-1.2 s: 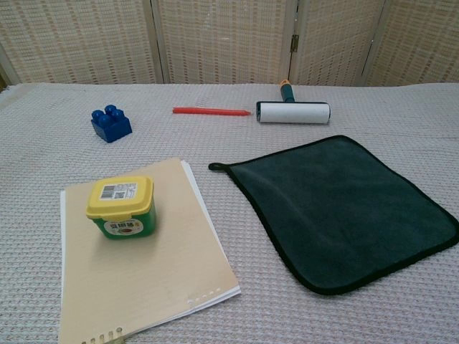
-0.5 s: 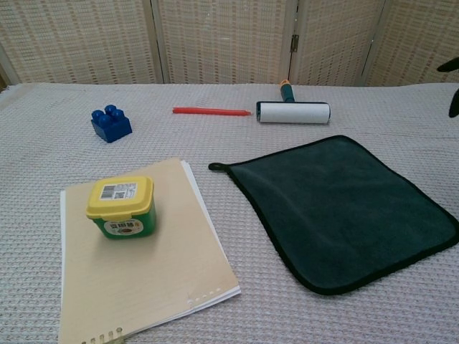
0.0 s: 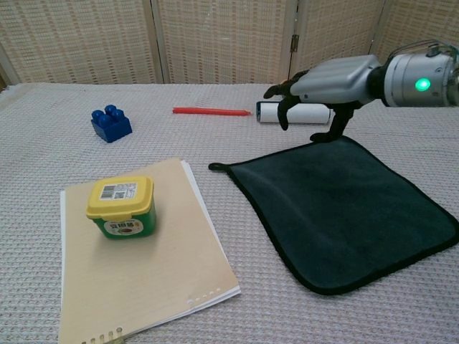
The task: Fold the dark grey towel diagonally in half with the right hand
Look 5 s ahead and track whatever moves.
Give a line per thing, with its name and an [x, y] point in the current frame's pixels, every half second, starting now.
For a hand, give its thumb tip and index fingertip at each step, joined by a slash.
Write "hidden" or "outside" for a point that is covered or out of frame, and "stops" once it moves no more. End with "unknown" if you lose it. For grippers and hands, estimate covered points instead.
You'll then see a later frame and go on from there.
dark grey and yellow towel: [339, 209] [339, 209] [339, 209] [339, 209] [339, 209] [339, 209] [340, 209] [341, 207] [348, 211] [357, 217] [367, 222]
right robot hand: [312, 138]/[285, 129] [260, 158]/[239, 151] [231, 167]/[217, 160] [224, 171]/[214, 165] [230, 170]/[219, 166] [233, 169]/[227, 165] [237, 168]/[233, 165] [243, 159]/[238, 156] [297, 169]/[290, 165] [365, 188]/[352, 183] [433, 209]/[415, 201]

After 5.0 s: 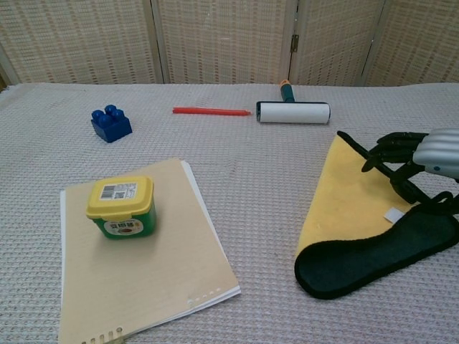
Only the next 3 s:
dark grey and yellow towel: [367, 222] [379, 219] [380, 219] [381, 218] stops
right robot hand: [433, 209]/[415, 201] [458, 219]/[445, 214] [458, 223]/[447, 219] [458, 223]/[454, 220] [458, 219]/[458, 209] [458, 210]/[458, 199] outside

